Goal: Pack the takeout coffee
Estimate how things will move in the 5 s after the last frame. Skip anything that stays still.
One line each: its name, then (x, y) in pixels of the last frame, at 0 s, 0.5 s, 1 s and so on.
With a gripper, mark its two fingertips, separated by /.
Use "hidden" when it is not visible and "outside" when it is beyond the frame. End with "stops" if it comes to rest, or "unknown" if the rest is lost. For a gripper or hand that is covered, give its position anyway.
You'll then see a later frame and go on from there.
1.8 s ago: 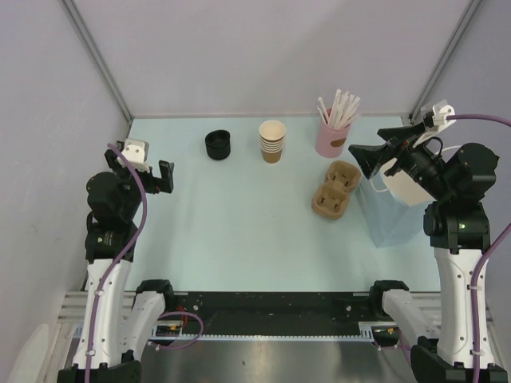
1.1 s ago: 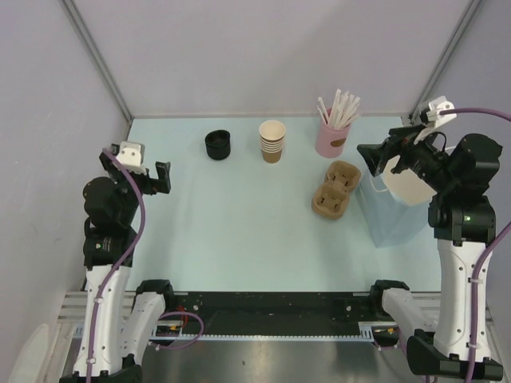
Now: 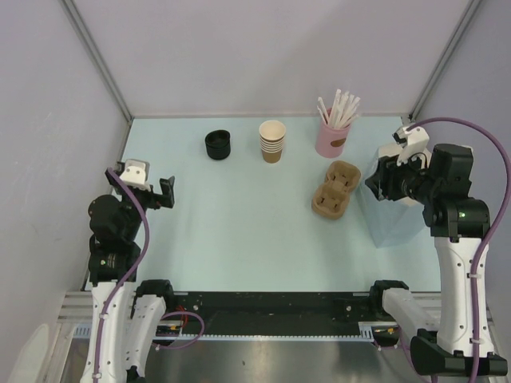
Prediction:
light blue paper bag: (397, 198) (396, 197) (396, 201) (390, 196) (362, 179) (298, 192) (248, 192) (232, 199) (227, 204) stops
robot's right gripper: (367, 180)/(381, 176) (376, 173)/(376, 173) (402, 160)/(402, 160) (421, 136)/(421, 136) (381, 121)/(381, 121) (306, 136)/(306, 136) (240, 140)/(240, 140) (226, 193)/(226, 193) (227, 206)/(232, 168) (306, 174)/(327, 150) (334, 191)/(346, 172)

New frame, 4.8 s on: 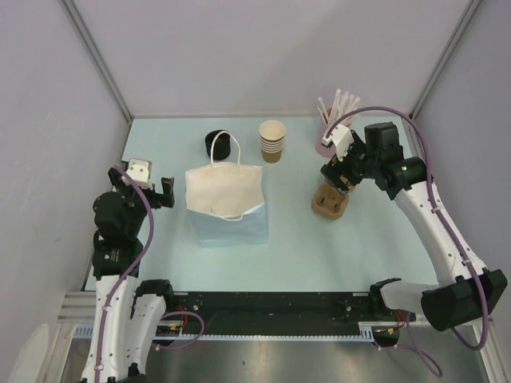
brown pulp cup carrier: (336, 189) (336, 189) (336, 189) (336, 189) (336, 188) (337, 182) (358, 181) (385, 180) stops
brown pulp cup carrier: (336, 191) (336, 191) (336, 191) (336, 191) (336, 191) (337, 185) (358, 183) (385, 183) stops
robot's right gripper: (328, 182)/(345, 159) (333, 192)/(344, 174) (330, 193)/(340, 177) (334, 193)/(343, 179) (336, 190)/(339, 184) (338, 182)/(342, 176) (349, 185)/(356, 181) (383, 179)/(392, 179) stops

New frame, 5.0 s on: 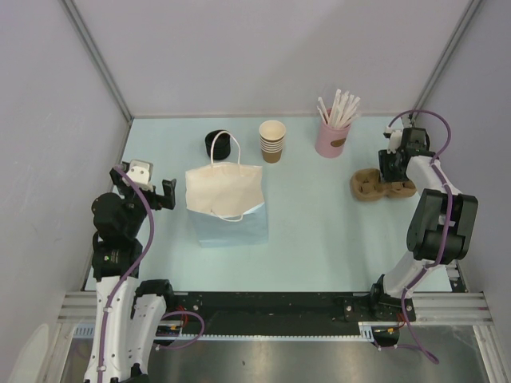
robot's left gripper: (143, 172)/(175, 179) (143, 172)/(175, 179) (143, 172)/(174, 179) (142, 172)/(174, 179) (143, 172)/(174, 179) (143, 173)/(175, 180) (144, 173)/(175, 180) (144, 173)/(176, 180) (144, 173)/(176, 180) (144, 173)/(176, 180) (137, 159)/(170, 172)
robot's right gripper: (381, 180)/(391, 179) (384, 177)/(394, 176) (385, 172)/(395, 171) (375, 177)/(384, 176) (371, 181)/(384, 179) (368, 185)/(383, 183) (370, 185)/(383, 183) (369, 185)/(382, 183) (367, 186)/(381, 184) (373, 183)/(376, 182) (377, 170)/(380, 169)

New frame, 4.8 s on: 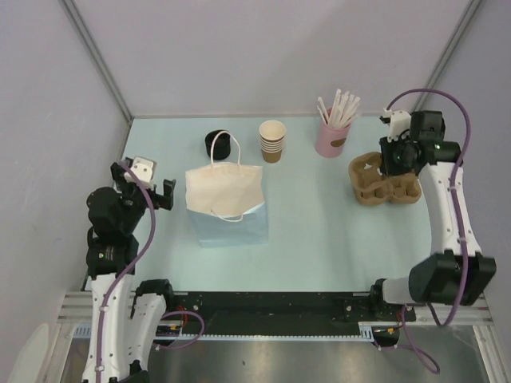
light blue paper bag: (227, 204) (227, 204) (227, 204) (227, 204) (237, 194) (241, 182) (244, 177) (250, 178) (254, 179) (248, 179) (249, 176)
brown pulp cup carrier: (384, 170) (367, 186) (351, 187) (343, 188) (316, 178) (303, 180) (298, 186) (288, 187) (275, 187) (273, 193) (271, 185)
robot's left gripper: (142, 169)/(174, 180) (155, 136)/(184, 155) (204, 119)/(226, 139) (217, 122)/(235, 142) (236, 128)/(238, 130) (236, 129)/(236, 129) (215, 121)/(215, 121) (231, 137)/(231, 137) (234, 139)/(234, 139) (230, 135)/(230, 135) (230, 134)/(230, 134)
robot's right gripper: (382, 170)/(385, 169) (362, 183)/(365, 181) (345, 186)/(348, 183) (339, 189)/(343, 186) (313, 177)/(316, 174) (291, 182)/(292, 178) (305, 188)/(306, 183) (291, 183)/(290, 179) (267, 190)/(266, 186) (267, 199)/(266, 196) (268, 184)/(269, 182)

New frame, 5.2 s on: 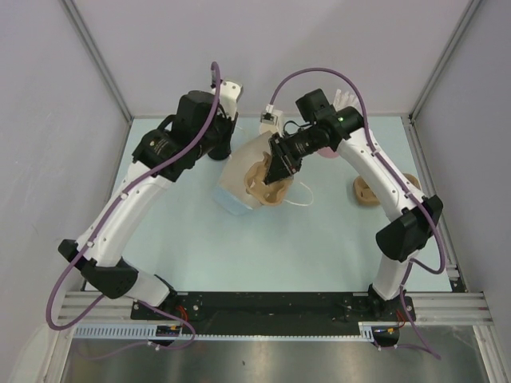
light blue paper bag: (251, 176) (255, 176) (253, 175) (250, 174) (248, 174) (252, 182) (261, 195) (257, 190) (252, 184) (246, 180) (243, 175)
brown pulp cup carrier: (269, 179) (266, 168) (262, 170) (258, 172) (254, 174) (255, 186) (258, 198) (253, 192) (248, 184) (244, 179) (244, 173)
robot's left gripper: (230, 134)/(230, 134) (231, 136)/(231, 136) (228, 133)/(228, 133) (224, 133)/(224, 133) (221, 132)/(221, 132) (228, 141)/(228, 141) (241, 150)/(241, 150) (227, 142)/(227, 142) (219, 138)/(220, 139) (213, 139)/(214, 139) (211, 144)/(211, 144)
robot's right gripper: (265, 182)/(266, 180) (265, 169)/(266, 167) (260, 171)/(262, 169) (257, 170)/(259, 168) (253, 173)/(255, 171) (251, 186)/(253, 184) (255, 192)/(257, 188) (253, 186)/(255, 183) (250, 179)/(252, 177) (246, 176)/(248, 173) (246, 171)/(248, 168)

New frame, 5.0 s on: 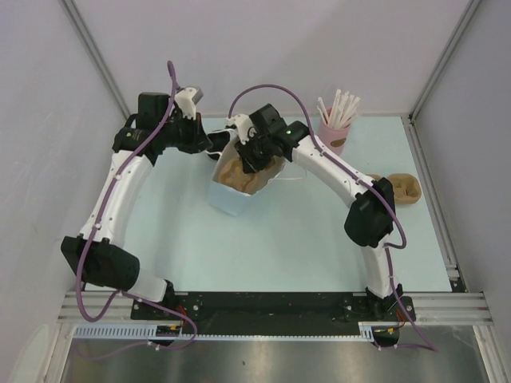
light blue paper bag: (244, 176) (241, 173) (239, 172) (239, 170) (241, 167) (242, 166) (243, 177) (248, 200) (252, 222) (243, 230) (234, 232)
brown pulp cup carrier: (244, 173) (243, 169) (243, 172) (242, 173) (243, 174) (243, 175) (245, 186) (251, 211) (244, 219) (239, 220) hidden
robot's left gripper: (211, 144)/(211, 144) (215, 150)/(215, 150) (209, 148)/(209, 148) (208, 149)/(208, 149) (208, 149)/(208, 149) (208, 150)/(208, 150) (206, 149)/(206, 149) (209, 149)/(209, 149) (233, 190)/(233, 190) (233, 195)/(233, 196) (226, 205)/(226, 205)
robot's right gripper: (246, 171)/(248, 168) (244, 169)/(247, 167) (243, 171)/(248, 166) (241, 173)/(256, 155) (261, 147)/(277, 123) (281, 172)/(293, 144) (283, 176)/(286, 168) (282, 201)/(282, 201) (305, 267)/(305, 267) (294, 284)/(294, 284) (256, 281)/(256, 281)

